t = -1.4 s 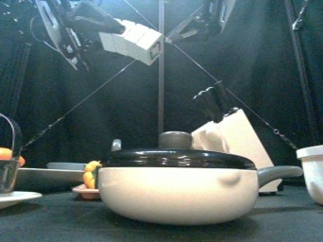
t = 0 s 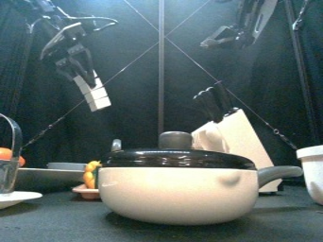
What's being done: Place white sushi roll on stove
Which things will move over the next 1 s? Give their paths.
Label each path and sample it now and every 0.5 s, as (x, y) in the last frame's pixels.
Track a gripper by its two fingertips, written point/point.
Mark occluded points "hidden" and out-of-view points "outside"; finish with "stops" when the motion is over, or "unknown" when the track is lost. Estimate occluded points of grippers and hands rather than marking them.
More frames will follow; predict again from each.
white sushi roll: (92, 90) (70, 111) (54, 129)
left gripper: (94, 87)/(84, 89) (73, 112)/(63, 111) (58, 131)/(49, 128)
right gripper: (204, 46)/(200, 44) (206, 50)/(202, 48) (208, 54)/(204, 51)

